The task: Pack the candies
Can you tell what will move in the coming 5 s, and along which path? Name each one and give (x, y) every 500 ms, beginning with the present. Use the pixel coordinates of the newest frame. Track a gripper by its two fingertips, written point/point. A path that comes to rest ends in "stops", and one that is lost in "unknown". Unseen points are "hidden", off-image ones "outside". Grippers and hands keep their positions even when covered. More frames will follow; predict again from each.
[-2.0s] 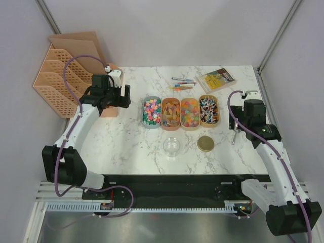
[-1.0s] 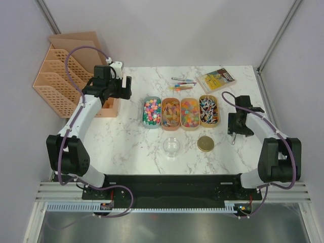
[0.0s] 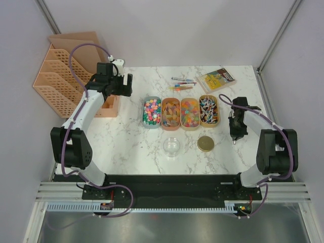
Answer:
metal scoop: (236, 127) (215, 109) (194, 104) (188, 104) (184, 105) (183, 105) (182, 105) (181, 108) (180, 109) stops
robot's left gripper: (116, 89)/(131, 91) (146, 88)/(156, 94) (171, 100)/(178, 104) (172, 96)/(179, 101) (175, 98)/(179, 100) (177, 99)/(178, 100) (177, 100)/(177, 100) (174, 106)/(174, 106) stops
robot's right gripper: (235, 139)/(236, 139) (225, 121)/(225, 120) (210, 113)/(210, 112) (207, 113)/(207, 113) (203, 109)/(203, 109) (201, 110)/(201, 110) (202, 112)/(205, 105) (204, 124)/(210, 111) (196, 123)/(200, 112) (194, 119)/(199, 108) (197, 123)/(200, 114)

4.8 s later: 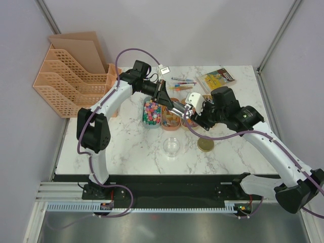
metal scoop: (179, 109) (179, 109) (179, 109) (179, 109) (179, 109) (180, 110) (183, 113) (203, 117) (214, 118) (217, 115) (222, 114)
blue tray of colorful candies: (152, 112) (152, 112) (152, 112) (152, 112) (152, 112) (152, 112) (152, 112) (152, 112) (152, 112) (153, 112) (162, 115)
pink tray of orange gummies: (171, 114) (171, 114) (171, 114) (171, 114) (171, 114) (171, 114) (171, 114) (171, 114) (171, 114) (172, 114) (181, 115)
beige tray of multicolored gummies: (190, 114) (190, 114) (190, 114) (190, 114) (190, 114) (190, 114) (190, 114) (190, 114) (190, 114) (191, 114) (200, 114)
tan tray of lollipops: (209, 111) (209, 111) (209, 111) (209, 111) (209, 111) (209, 111) (209, 111) (209, 111) (209, 111) (210, 111) (217, 110)
robot's left gripper: (174, 107)/(174, 107) (174, 107)/(174, 107) (174, 108)/(174, 108) (174, 108)/(174, 108) (174, 108)/(174, 108) (174, 108)/(174, 108) (173, 108)/(174, 108) (137, 94)/(139, 95) (137, 111)/(137, 111) (143, 113)/(143, 113) (153, 117)/(153, 117)
robot's right gripper: (196, 122)/(200, 112) (196, 121)/(199, 114) (195, 120)/(197, 115) (195, 120)/(198, 115) (196, 120)/(198, 115) (195, 119)/(198, 113) (198, 118)/(198, 118) (213, 125)/(213, 125) (221, 127)/(221, 127) (224, 124)/(224, 124) (229, 120)/(229, 120)

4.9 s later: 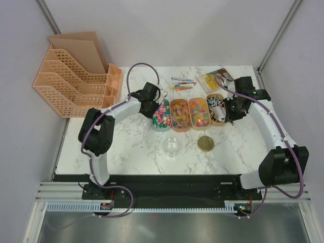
metal scoop: (221, 114) (229, 118) (229, 116) (228, 114) (227, 113) (226, 111) (225, 110) (222, 107) (221, 106) stops
tan tray of lollipops: (217, 110) (222, 109) stops
robot's left gripper: (151, 116)/(151, 116) (153, 116)/(157, 119) (151, 116)/(156, 120) (151, 116)/(156, 120) (150, 113)/(156, 117) (150, 113)/(156, 117) (150, 114)/(156, 118) (150, 115)/(155, 119) (148, 115)/(154, 119) (144, 116)/(151, 121) (140, 111)/(152, 120)
robot's right gripper: (228, 121)/(228, 121) (235, 124)/(235, 124) (236, 121)/(236, 121) (234, 120)/(234, 120) (231, 115)/(231, 115) (228, 118)/(228, 118) (227, 117)/(227, 117) (225, 120)/(225, 120) stops

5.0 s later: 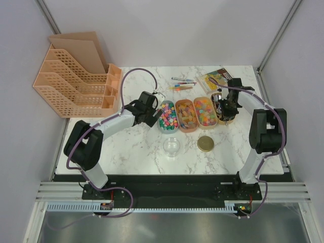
metal scoop: (220, 105) (208, 106) (193, 125) (179, 139) (177, 140) (176, 141) (174, 142) (172, 124) (167, 116) (159, 112) (162, 111)
robot's left gripper: (140, 111)/(152, 120) (120, 95)/(136, 101) (117, 99)/(133, 105) (109, 104)/(126, 108) (108, 106)/(125, 110) (108, 106)/(125, 110) (108, 107)/(125, 110) (125, 110)/(125, 110) (148, 110)/(153, 110) (153, 112)/(156, 112) (158, 111)/(161, 110)
robot's right gripper: (224, 120)/(224, 120) (225, 110)/(225, 110) (208, 131)/(208, 131) (200, 134)/(200, 134) (201, 132)/(201, 132) (203, 129)/(203, 129) (203, 128)/(203, 128) (197, 118)/(197, 117) (191, 118)/(191, 118) (182, 114)/(182, 114) (182, 110)/(182, 110)

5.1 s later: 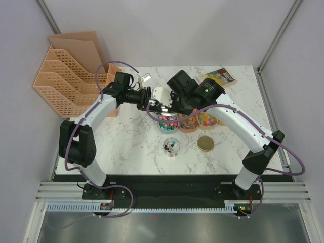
metal scoop: (163, 110) (201, 102) (216, 122) (214, 124) (211, 121) (212, 114) (217, 104) (220, 100) (226, 106) (230, 113) (229, 118)
blue tray of colorful candies: (168, 117) (168, 117) (168, 117) (168, 117) (170, 117) (171, 117) (171, 117) (171, 117) (171, 117) (176, 118) (184, 120)
pink tray of orange gummies: (187, 116) (187, 116) (187, 116) (187, 116) (189, 116) (190, 116) (190, 116) (190, 116) (190, 116) (193, 115) (199, 114)
beige tray of multicolored gummies: (206, 113) (206, 113) (206, 113) (206, 113) (207, 113) (208, 113) (209, 112) (209, 112) (209, 112) (211, 112) (216, 110)
tan tray of lollipops: (223, 109) (223, 109) (223, 109) (224, 109) (225, 109) (226, 108) (226, 108) (226, 108) (226, 108) (229, 108) (234, 105)
robot's left gripper: (158, 111)/(161, 111) (153, 104)/(154, 104) (150, 121)/(150, 121) (157, 124)/(157, 124) (160, 125)/(160, 125) (163, 123)/(163, 123) (161, 123)/(161, 123) (159, 122)/(159, 122) (160, 125)/(160, 125) (165, 127)/(165, 127) (175, 135)/(175, 135)
robot's right gripper: (181, 109)/(181, 109) (209, 104)/(209, 104) (226, 126)/(226, 126) (222, 128)/(222, 128) (220, 127)/(220, 127) (219, 119)/(219, 119) (222, 112)/(222, 112) (231, 105)/(231, 105) (236, 108)/(236, 108) (242, 115)/(242, 115) (240, 122)/(240, 122)

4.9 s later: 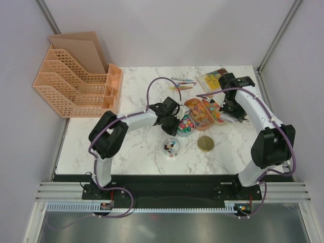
metal scoop: (230, 118) (225, 118) (222, 114) (217, 109) (216, 108) (214, 107) (211, 106) (211, 104) (206, 113) (192, 132) (180, 139)
blue tray of colorful candies: (184, 120) (183, 120) (183, 120) (182, 120) (181, 120) (181, 120) (178, 122) stops
robot's left gripper: (175, 135)/(175, 135) (169, 134)/(171, 136) (169, 132)/(171, 135) (164, 129)/(167, 131) (163, 127)/(166, 129) (159, 123)/(163, 126) (152, 116)/(157, 119) (153, 108)/(157, 111) (143, 109)/(150, 113) (123, 111)/(134, 115) (120, 110)/(131, 113)
robot's right gripper: (242, 120)/(242, 120) (236, 121)/(236, 121) (232, 118)/(232, 118) (226, 110)/(226, 110) (224, 112)/(224, 112) (223, 116)/(223, 116) (222, 120)/(222, 120) (220, 117)/(220, 117) (223, 116)/(224, 116) (209, 132)/(209, 132) (200, 131)/(199, 131)

